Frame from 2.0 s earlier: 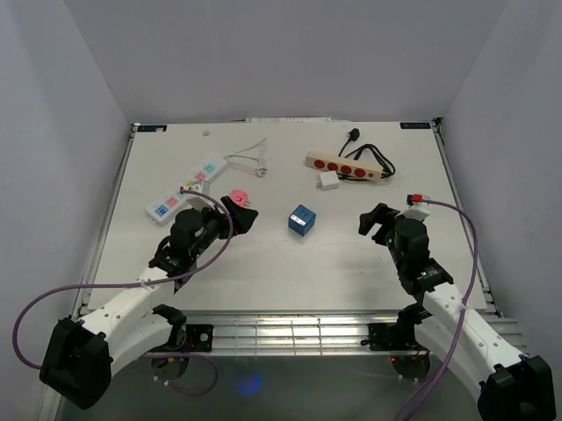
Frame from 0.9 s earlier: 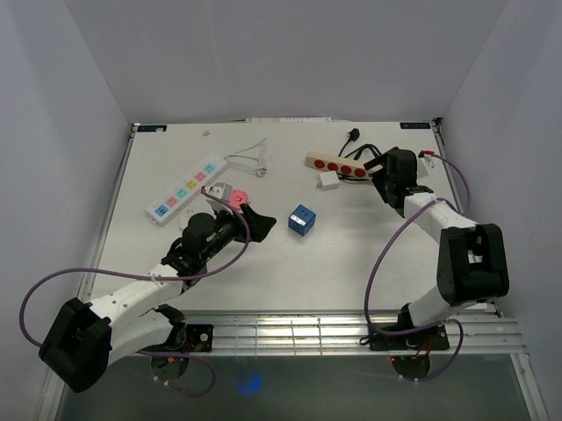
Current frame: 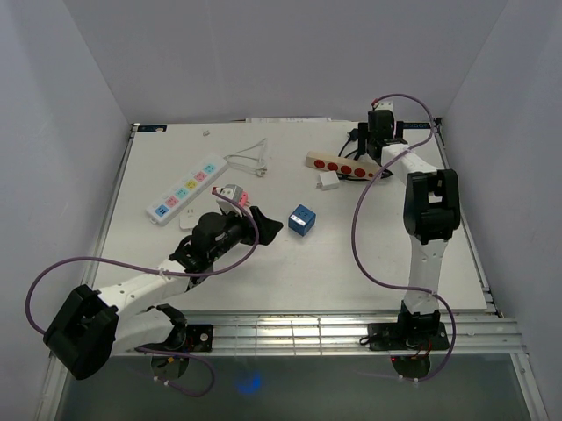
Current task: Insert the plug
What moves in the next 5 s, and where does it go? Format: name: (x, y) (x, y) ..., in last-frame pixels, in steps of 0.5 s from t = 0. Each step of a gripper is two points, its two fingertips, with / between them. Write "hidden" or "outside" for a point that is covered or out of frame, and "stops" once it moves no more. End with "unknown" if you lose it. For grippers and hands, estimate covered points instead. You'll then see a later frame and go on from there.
beige power strip with red sockets: (343, 167) (340, 177) (332, 185) (333, 186) (334, 186) (342, 186) (341, 202) (341, 203) (350, 203) (354, 202) (355, 202)
white plug adapter: (328, 181) (324, 186) (318, 191) hidden hidden (318, 191) (318, 191) (318, 191) (318, 191) hidden hidden
robot's left gripper: (260, 219)/(281, 223) (260, 218)/(282, 222) (258, 214)/(279, 219) (257, 216)/(279, 220) (257, 216)/(279, 221) (258, 217)/(280, 222) (269, 210)/(292, 215) (305, 175)/(329, 180) (302, 191)/(327, 194) (309, 186)/(334, 189) (309, 191)/(327, 193)
robot's right gripper: (369, 149)/(393, 149) (353, 178)/(378, 182) (331, 204)/(355, 207) (329, 206)/(355, 198) (339, 207)/(361, 198) (347, 210)/(355, 208) (340, 226)/(347, 227) (337, 226)/(343, 228) (347, 225)/(352, 228) stops

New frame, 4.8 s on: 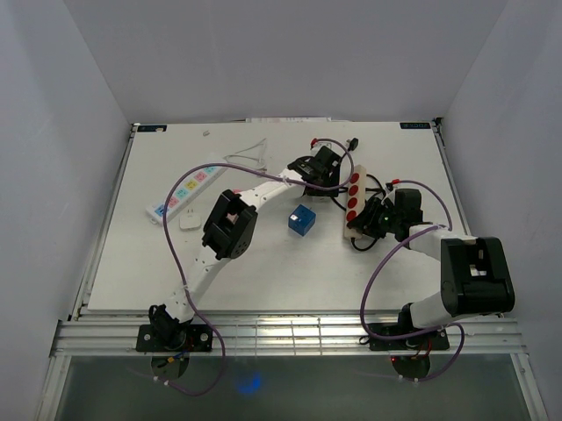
beige power strip with red sockets: (355, 202) (355, 202) (334, 205) (328, 208) (322, 211) stops
white plug adapter: hidden hidden (292, 191) (298, 199) (304, 206) (311, 214) (316, 221) (315, 222) (316, 222) (318, 221) (327, 220)
robot's left gripper: (306, 191)/(330, 193) (302, 196)/(319, 199) (287, 189)/(305, 189) (301, 210)/(314, 208) (301, 209)/(310, 204) (305, 216)/(313, 210) (312, 227)/(320, 221) (312, 228)/(321, 222) (312, 229)/(322, 223) (303, 224)/(314, 221) (298, 210)/(314, 217)
robot's right gripper: (349, 224)/(354, 227) (349, 223)/(355, 227) (333, 230)/(339, 231) (323, 234)/(336, 235) (322, 227)/(341, 222) (310, 230)/(326, 215) (309, 229)/(327, 212) (309, 229)/(321, 218) (309, 229)/(321, 218) (310, 227)/(322, 216) (320, 222)/(335, 216)

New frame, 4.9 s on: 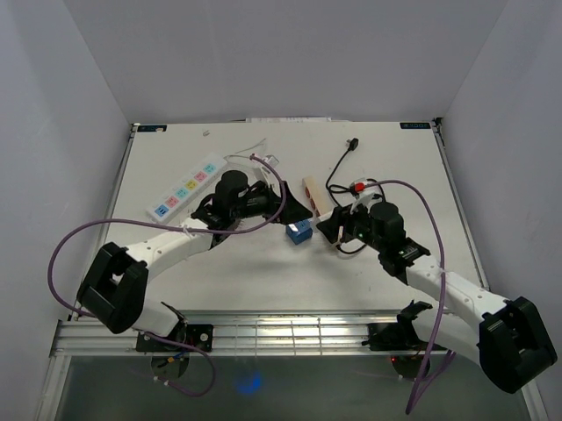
white plug adapter: (327, 220) (326, 219) (323, 223) (318, 226) (318, 226) (309, 215) (293, 205) (274, 198) (257, 188) (260, 194) (271, 202)
blue cube socket: (299, 229) (299, 229) (299, 229) hidden hidden (299, 229) (299, 229) (299, 229) (276, 237) (261, 244) (260, 246)
robot's left gripper: (297, 210)/(312, 214) (302, 216)/(318, 238) (308, 217)/(323, 243) (308, 215)/(322, 239) (317, 220)/(322, 230) (310, 216)/(317, 226) (288, 207)/(296, 214) (270, 200)/(280, 205) (252, 191)/(262, 193) (258, 197)/(269, 200) (268, 206)/(278, 210)
robot's right gripper: (318, 224)/(333, 218) (323, 217)/(337, 214) (318, 224)/(332, 221) (315, 228)/(328, 225) (314, 225)/(326, 222) (317, 220)/(335, 214) (319, 222)/(338, 218) (314, 224)/(328, 219) (281, 226)/(291, 221) (282, 222)/(296, 214) (309, 221)/(330, 213)

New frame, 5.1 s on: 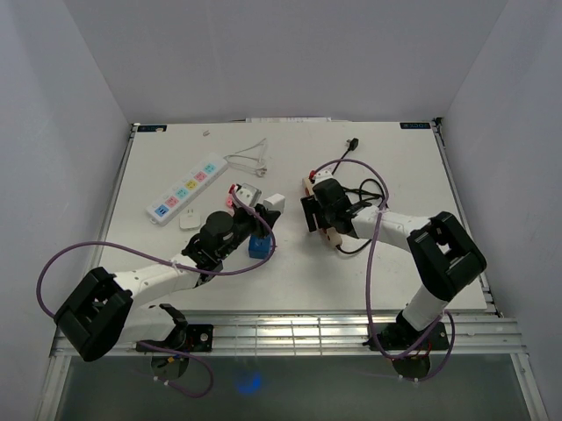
beige power strip with red sockets: (322, 211) (319, 223) (315, 234) (312, 242) stops
white plug adapter: (274, 203) (281, 207) (287, 211) (291, 214) (285, 211) (287, 212) (288, 214) (287, 216) (288, 214) stops
robot's left gripper: (270, 206)/(279, 211) (275, 206)/(284, 213) (284, 218)/(292, 226) (285, 215)/(292, 223) (279, 212)/(287, 220) (282, 214)/(289, 221) (282, 214)/(289, 222) (281, 218)/(288, 225) (282, 217)/(289, 224) stops
robot's right gripper: (311, 221)/(332, 214) (318, 225)/(326, 223) (312, 248)/(319, 246) (308, 250)/(314, 249) stops

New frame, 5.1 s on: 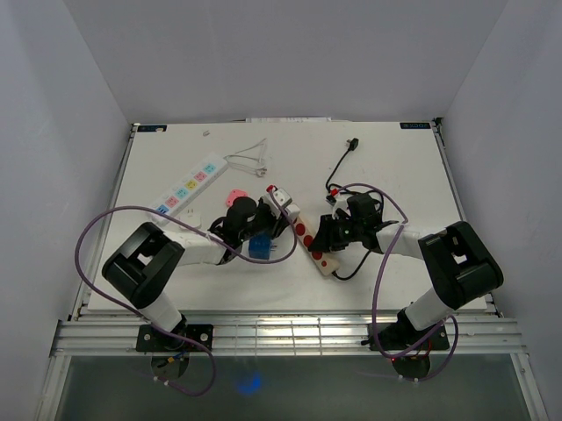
robot's left gripper: (285, 213)/(292, 220) (287, 208)/(294, 215) (293, 203)/(299, 210) (292, 205)/(299, 213) (292, 205)/(299, 213) (294, 208)/(300, 215) (295, 206)/(302, 214) stops
robot's right gripper: (309, 249)/(314, 248) (305, 248)/(310, 248) (303, 249)/(309, 249) (301, 251)/(314, 249) (309, 250)/(327, 245) (307, 254)/(329, 244) (309, 246)/(330, 237) (306, 253)/(325, 244) (311, 252)/(326, 245) (318, 217)/(318, 217) (304, 195)/(304, 195)

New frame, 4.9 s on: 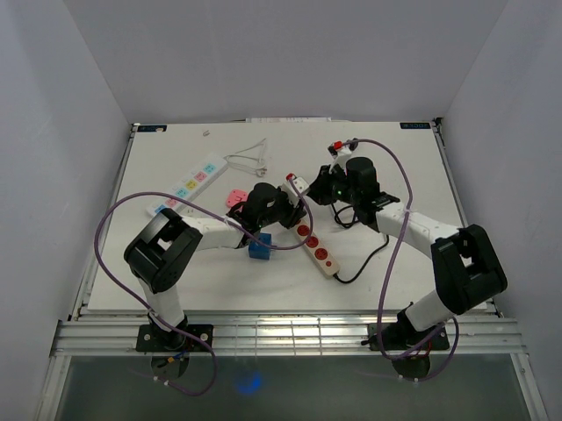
robot's right gripper: (304, 191)/(304, 191) (304, 189)/(304, 189) (300, 203)/(300, 203) (305, 194)/(305, 194) (303, 204)/(303, 204) (308, 203)/(308, 203) (301, 204)/(301, 204) (304, 202)/(304, 202) (311, 189)/(311, 189) (313, 220)/(313, 220) (311, 198)/(311, 198)

